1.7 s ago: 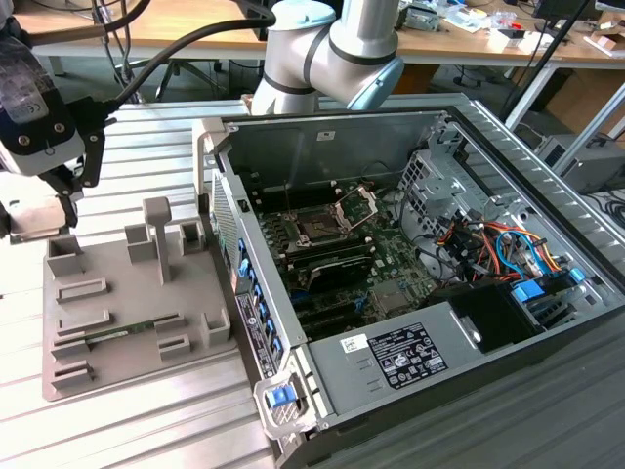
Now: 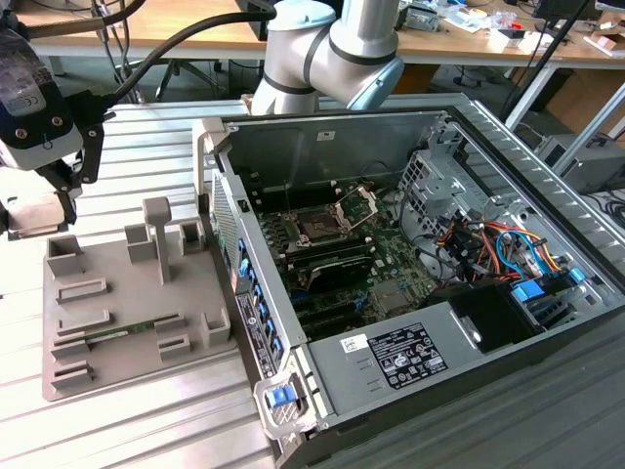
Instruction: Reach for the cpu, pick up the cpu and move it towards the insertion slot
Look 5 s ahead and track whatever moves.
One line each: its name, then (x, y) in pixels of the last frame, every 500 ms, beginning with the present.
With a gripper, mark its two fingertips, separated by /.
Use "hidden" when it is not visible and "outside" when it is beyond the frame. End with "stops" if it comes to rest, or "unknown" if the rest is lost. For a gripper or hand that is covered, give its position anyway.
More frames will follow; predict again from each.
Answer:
silver square CPU: (36, 216) (35, 215) (34, 214) (34, 213) (33, 211) (32, 210) (32, 208) (31, 207) stops
gripper: (66, 211)/(8, 220) (66, 209)/(8, 219) (65, 209)/(7, 218) (65, 208)/(7, 217) (65, 206)/(6, 216) (64, 205)/(5, 215) (64, 204)/(4, 213) stops

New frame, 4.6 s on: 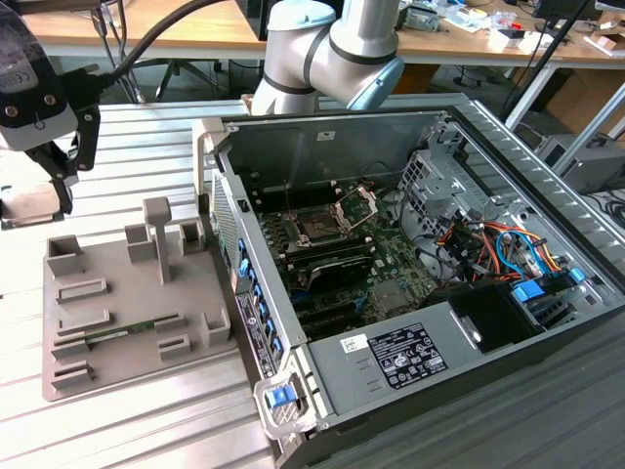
silver square CPU: (29, 205) (29, 204) (28, 202) (27, 201) (26, 200) (26, 198) (25, 197) (24, 195) stops
gripper: (62, 200)/(2, 209) (62, 199)/(2, 209) (62, 198)/(1, 207) (61, 197)/(1, 206) (61, 195)/outside (60, 194)/outside (60, 192)/outside (59, 191)/outside stops

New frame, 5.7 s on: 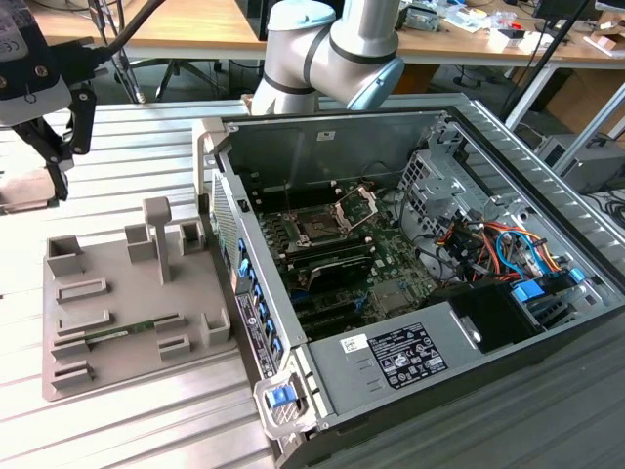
silver square CPU: (21, 191) (21, 190) (20, 188) (20, 186) (20, 185) (22, 185) (24, 185) (27, 184) (30, 184) (32, 184) (35, 183)
gripper: (58, 186)/outside (57, 185)/outside (57, 183)/outside (56, 182)/outside (56, 181)/outside (57, 180)/outside (60, 180)/outside (63, 180)/(0, 189) (65, 180)/(2, 188) stops

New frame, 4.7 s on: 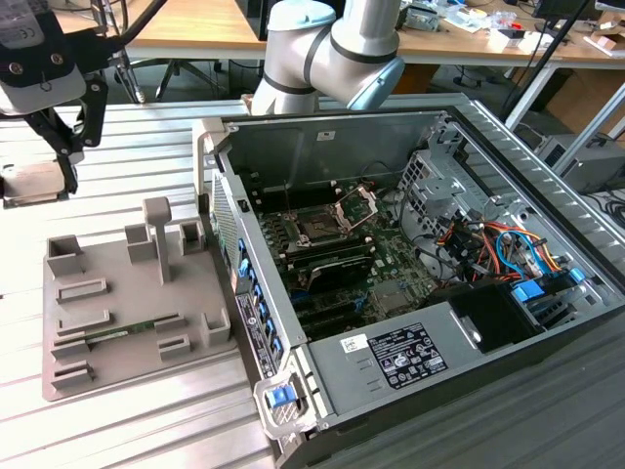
silver square CPU: (33, 184) (37, 183) (40, 183) (44, 183) (48, 182) (52, 182) (54, 181) (56, 181) (59, 181) (62, 180) (65, 180)
gripper: (67, 179)/(5, 188) (70, 179)/(9, 188) (74, 179)/(13, 187) (77, 179)/(15, 187) (80, 178)/(19, 187) (83, 178)/(23, 186) (85, 178)/(25, 186) (87, 178)/(27, 186) (90, 177)/(30, 186) (93, 177)/(33, 185) (96, 177)/(37, 185)

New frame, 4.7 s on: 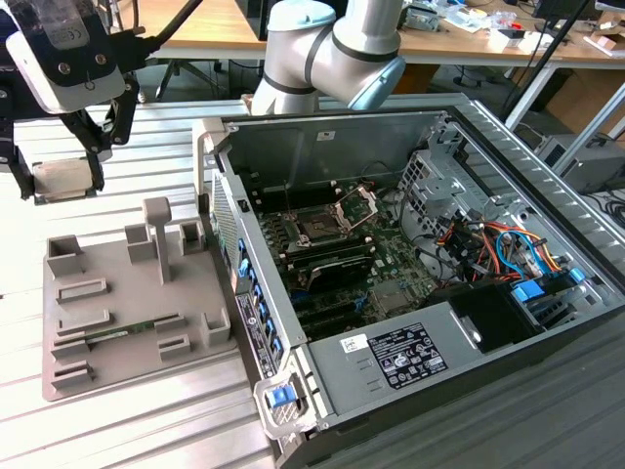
silver square CPU: (63, 180) (67, 179) (70, 179) (74, 179) (81, 178) (88, 177) (94, 177) (96, 176) (100, 176) (103, 175) (107, 175)
gripper: (94, 177)/(35, 185) (98, 177)/(39, 185) (100, 176)/(42, 185) (103, 176)/(45, 184) (107, 176)/(49, 184) (120, 174)/(64, 182) (122, 174)/(66, 182) (125, 174)/(68, 182) (129, 174)/(73, 182) (132, 173)/(77, 181) (136, 173)/(81, 181)

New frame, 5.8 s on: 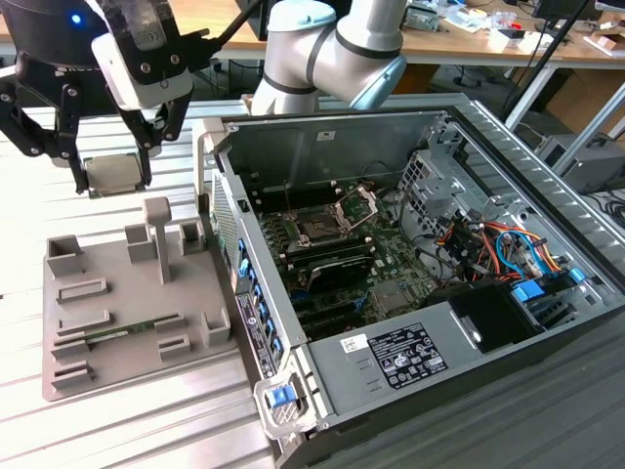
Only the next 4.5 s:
silver square CPU: (113, 175) (117, 174) (120, 174) (124, 173) (129, 173) (133, 172) (136, 172) (138, 172) (141, 172) (144, 171)
gripper: (141, 173)/(86, 180) (144, 172)/(89, 180) (147, 172)/(93, 180) (150, 172)/(97, 179) (156, 171)/(103, 179) (159, 171)/(106, 178) (162, 170)/(110, 178) (165, 170)/(112, 178) (167, 170)/(115, 178) (170, 170)/(118, 177)

